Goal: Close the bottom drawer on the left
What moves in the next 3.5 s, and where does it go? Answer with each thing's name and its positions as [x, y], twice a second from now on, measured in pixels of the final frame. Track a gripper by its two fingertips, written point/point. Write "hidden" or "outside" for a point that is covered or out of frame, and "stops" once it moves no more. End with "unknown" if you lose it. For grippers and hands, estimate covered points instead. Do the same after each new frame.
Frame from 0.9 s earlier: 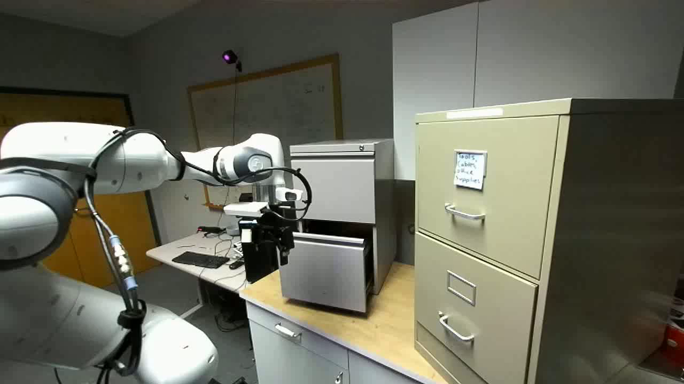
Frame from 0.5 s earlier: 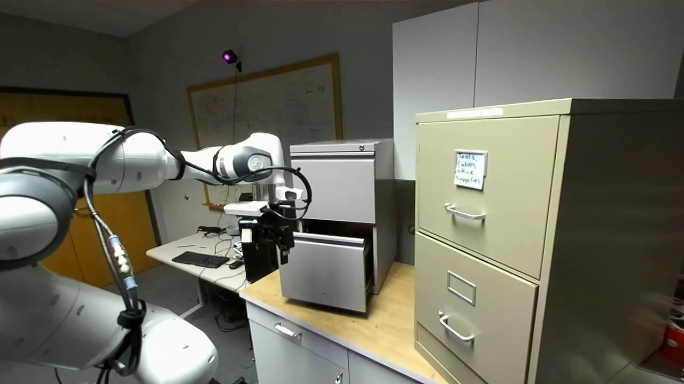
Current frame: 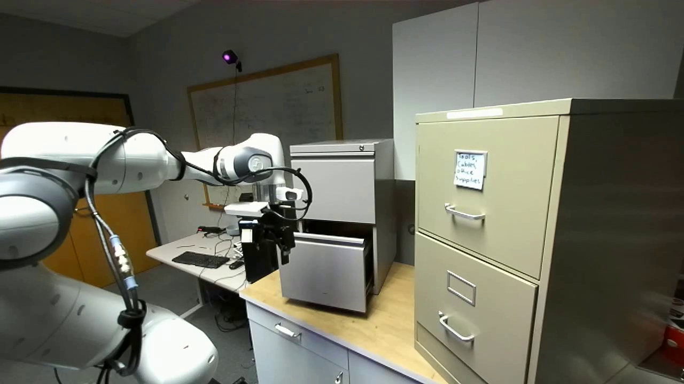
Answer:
gray metal file drawer: [325, 271] [325, 271] [325, 271] [325, 271] [326, 270] [328, 268] [332, 262] [335, 258]
gripper: [285, 263]/[265, 259] [298, 260]/[281, 255] [295, 262]/[289, 260] [281, 255]/[280, 255] [277, 248]/[276, 247] [284, 242]/[284, 242] [292, 237]/[292, 236] [300, 231]/[300, 230]

